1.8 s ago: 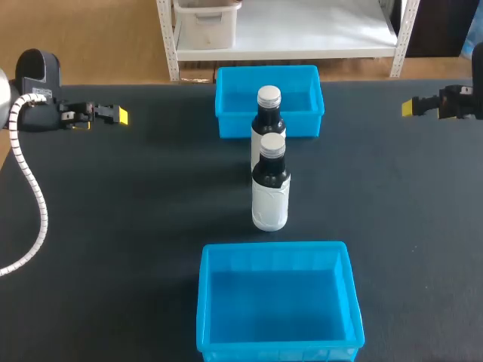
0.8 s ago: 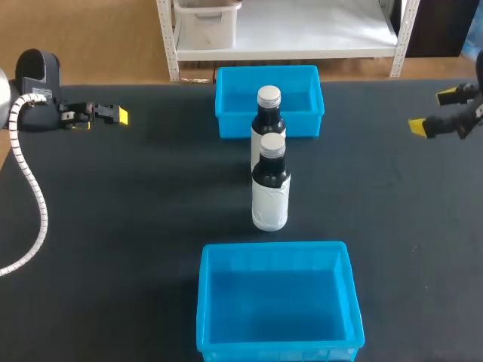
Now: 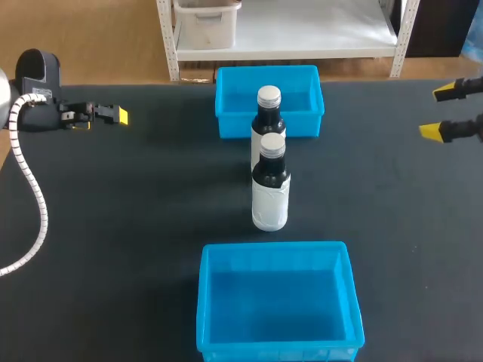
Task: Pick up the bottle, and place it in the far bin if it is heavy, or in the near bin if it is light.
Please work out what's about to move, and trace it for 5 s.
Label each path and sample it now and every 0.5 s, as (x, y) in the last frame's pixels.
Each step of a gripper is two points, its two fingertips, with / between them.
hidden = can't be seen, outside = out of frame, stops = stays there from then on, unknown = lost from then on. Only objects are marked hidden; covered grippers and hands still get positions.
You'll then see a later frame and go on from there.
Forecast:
robot's right gripper: (422, 130)/(435, 98) (422, 136)/(418, 99) (407, 134)/(399, 99) (381, 144)/(379, 107) (362, 153)/(357, 116) (330, 159)/(324, 123) (310, 167)/(304, 131) (296, 173)/(290, 138) (282, 176)/(276, 141) (272, 175)/(268, 140) (268, 177)/(265, 143)

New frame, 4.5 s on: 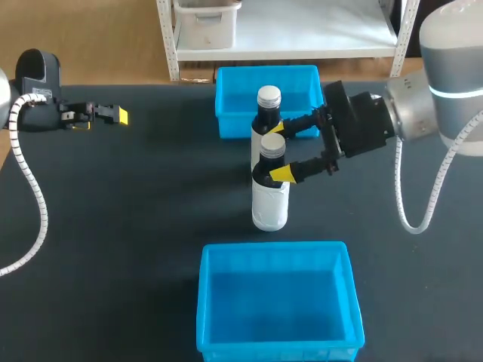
robot's right gripper: (272, 175)/(268, 140) (268, 177)/(265, 143) (265, 178)/(263, 144) (263, 175)/(262, 147) (263, 175)/(262, 149) (263, 170)/(262, 153) stops

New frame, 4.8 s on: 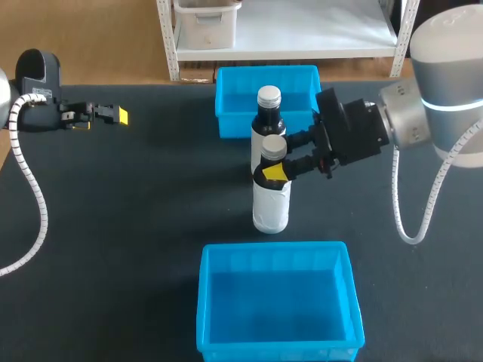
dark bottle with white label: (272, 189) (273, 185) (274, 180) (283, 173) (296, 165) (313, 158) (331, 151) (339, 145) (347, 140) (355, 130) (358, 102)
robot's right gripper: (265, 173)/(264, 157) (264, 172)/(263, 156) (266, 164)/(265, 147) (274, 154)/(272, 137) (288, 150)/(287, 133) (305, 148)/(304, 130) (327, 135)/(326, 118) (340, 129)/(339, 111) (342, 129)/(341, 111) (352, 115)/(353, 98) (358, 85)/(358, 69)

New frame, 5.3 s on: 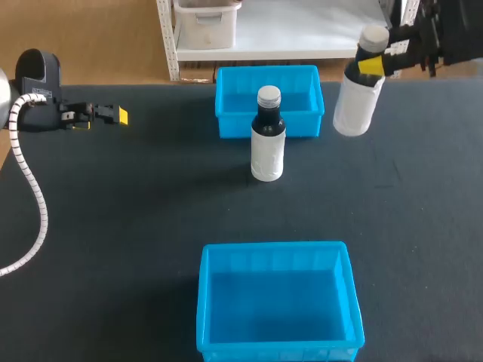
dark bottle with white label: (361, 84) (352, 57) (334, 40) (312, 39) (290, 44) (271, 51) (256, 61) (251, 69) (248, 77) (248, 81) (248, 83)
robot's right gripper: (359, 66)/(359, 50) (350, 38)/(349, 23) (329, 22)/(329, 8) (307, 24)/(306, 10) (281, 26)/(280, 13) (264, 35)/(262, 21) (249, 45)/(248, 32) (243, 52)/(242, 39) (241, 62)/(241, 49) (241, 66)/(241, 53) (240, 68)/(240, 56)

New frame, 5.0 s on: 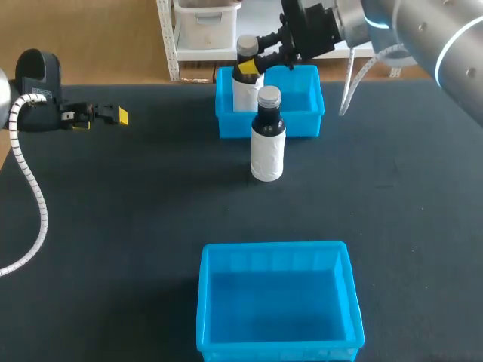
robot's right gripper: (240, 68)/(240, 56) (239, 71)/(239, 59) (239, 73)/(239, 61) (239, 75)/(239, 57) (244, 76)/(245, 51) (270, 71)/(268, 46) (307, 71)/(301, 48) (320, 71)/(311, 49) (328, 96)/(314, 73) (319, 104)/(309, 79) (314, 107)/(314, 80)

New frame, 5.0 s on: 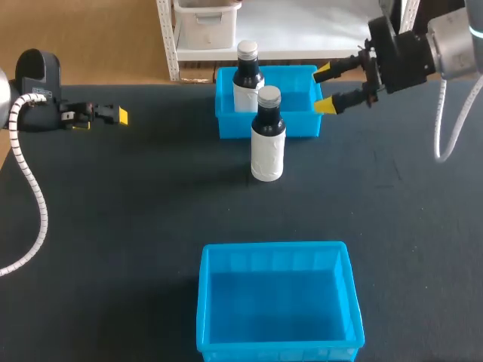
robot's right gripper: (314, 107)/(314, 80) (306, 119)/(307, 90) (300, 123)/(299, 94) (286, 127)/(284, 99) (279, 127)/(276, 101) (272, 125)/(269, 99) (266, 126)/(264, 100) (263, 127)/(262, 101) (262, 122)/(262, 106) stops

